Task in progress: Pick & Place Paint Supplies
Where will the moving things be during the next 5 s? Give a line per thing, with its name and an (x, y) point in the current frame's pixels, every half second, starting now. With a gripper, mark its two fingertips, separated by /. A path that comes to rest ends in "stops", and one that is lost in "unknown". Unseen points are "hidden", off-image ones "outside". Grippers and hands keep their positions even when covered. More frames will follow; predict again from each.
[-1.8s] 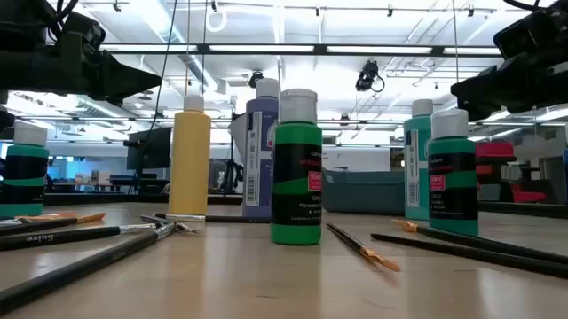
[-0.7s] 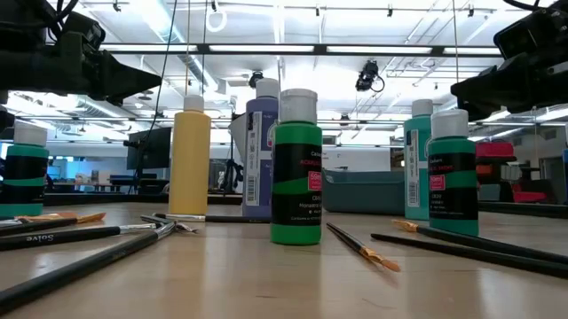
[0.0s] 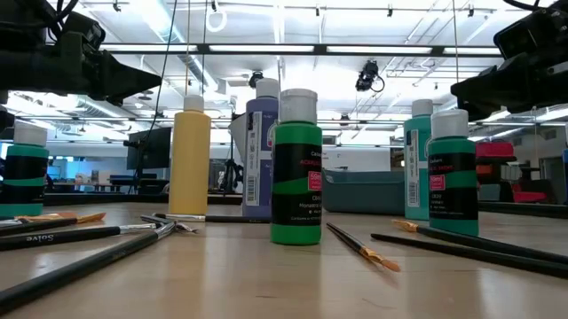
robot's left gripper: (161, 83)/(160, 82) (161, 83)/(160, 82) (161, 83)/(160, 82) (161, 83)/(160, 82) (161, 83)/(160, 82) (161, 83)/(160, 82) (161, 83)/(160, 82) (153, 53)/(151, 51) (153, 19)/(146, 9) (180, 16)/(174, 3) (195, 13)/(192, 2)
robot's right gripper: (452, 90)/(451, 91) (452, 90)/(451, 91) (452, 90)/(451, 91) (452, 90)/(451, 91) (452, 90)/(451, 91) (452, 90)/(451, 91) (452, 90)/(451, 91) (452, 90)/(451, 91) (452, 90)/(450, 90) (437, 49)/(436, 49) (441, 22)/(441, 23)

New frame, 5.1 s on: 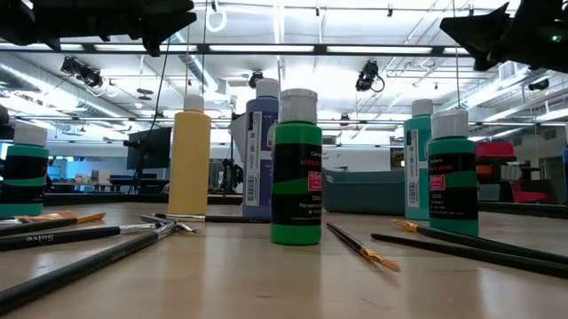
large teal paint bottle: (422, 163) (422, 163) (422, 163) (418, 150) (402, 99) (396, 108) (373, 133) (355, 163) (351, 170) stops
robot's right gripper: (440, 23)/(439, 25) (426, 54)/(418, 68) (412, 106)/(407, 116) (410, 106)/(407, 110) (408, 60)/(409, 67) (400, 65)/(404, 70) (366, 95)/(372, 97) (339, 127)/(347, 128) (339, 136)/(349, 138) (330, 93)/(343, 98) (283, 28)/(283, 45)

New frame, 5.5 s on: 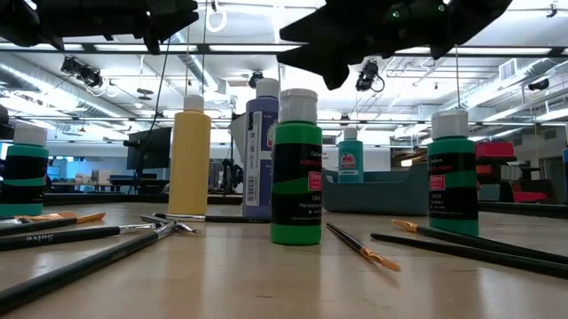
large purple paint bottle: (264, 153) (264, 153) (264, 153) (264, 154) (271, 80) (336, 60) (374, 125) (382, 153) (378, 168) stops
robot's right gripper: (280, 36)/(278, 57) (276, 43)/(277, 61) (256, 76)/(259, 93) (256, 91)/(257, 98) (273, 18)/(273, 30) (331, 14)/(333, 23) (360, 87)/(367, 89) (373, 118)/(381, 119) (368, 135)/(376, 136) (364, 135)/(375, 137) (358, 73)/(369, 79)

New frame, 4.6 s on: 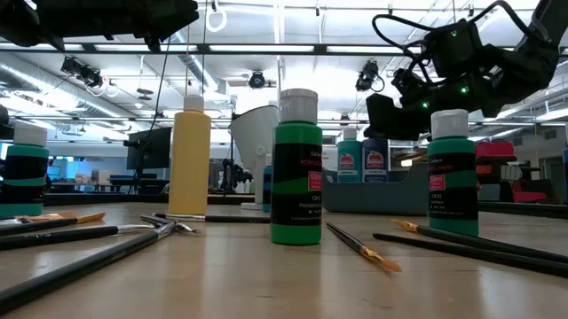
large yellow paint bottle: (190, 159) (190, 159) (190, 159) (190, 159) (190, 159) (190, 159) (206, 131) (231, 92) (257, 90) (282, 87) (297, 87)
robot's left gripper: (199, 15)/(198, 6) (200, 20)/(199, 14) (198, 44)/(192, 32) (207, 84)/(201, 74) (210, 110)/(206, 101) (210, 110)/(206, 102) (213, 98)/(210, 91) (244, 38)/(240, 30) (296, 36)/(296, 28) (305, 35)/(306, 27) (304, 37)/(305, 29)
robot's right gripper: (363, 133)/(374, 135) (353, 52)/(361, 60) (314, 29)/(317, 39) (309, 29)/(311, 40) (309, 29)/(311, 40) (310, 33)/(311, 44) (309, 32)/(311, 44) (309, 20)/(311, 41) (293, 32)/(297, 50) (288, 43)/(295, 57) (289, 44)/(294, 56)

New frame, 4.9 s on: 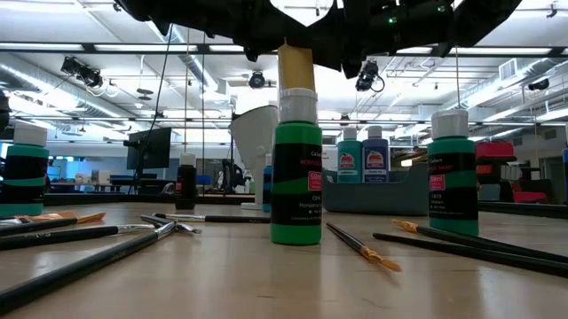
large yellow paint bottle: (297, 86) (298, 91) (321, 73) (362, 100) (395, 124) (408, 147) (409, 167) (406, 165) (405, 167) stops
robot's left gripper: (304, 37)/(305, 29) (300, 22)/(301, 9) outside (231, 5)/outside (231, 6)/outside (231, 5)/outside (231, 5)/outside (231, 5)/outside (231, 5)/outside (231, 11)/(231, 6) (232, 16)/(233, 11)
robot's right gripper: (289, 43)/(294, 55) (292, 49)/(297, 62) (315, 29)/(323, 39) (356, 72)/(368, 77) (385, 80)/(395, 81) (386, 113)/(398, 115) (397, 131)/(410, 136) (398, 131)/(411, 137) (392, 137)/(405, 142) (389, 115)/(407, 119) (368, 26)/(373, 40)

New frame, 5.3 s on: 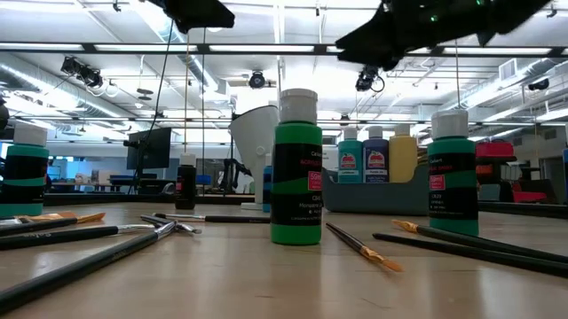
small pink paint bottle: hidden hidden hidden hidden hidden hidden (395, 143) hidden (433, 168) hidden hidden
blue-gray plastic caddy: (387, 190) (387, 190) (387, 190) (387, 190) (387, 190) (387, 190) (388, 190) (390, 190) (393, 190) (399, 190) (399, 190)
robot's left gripper: (233, 24)/(234, 18) (237, 34)/(238, 29) stops
robot's right gripper: (335, 47)/(336, 58) (288, 103)/(292, 108) (290, 142)/(299, 144) (292, 152)/(299, 154) (294, 152)/(299, 154) (330, 101)/(334, 104) (395, 121)/(397, 121) (432, 136)/(432, 134) (442, 158)/(443, 154) (431, 157)/(432, 149) (429, 132)/(431, 124)

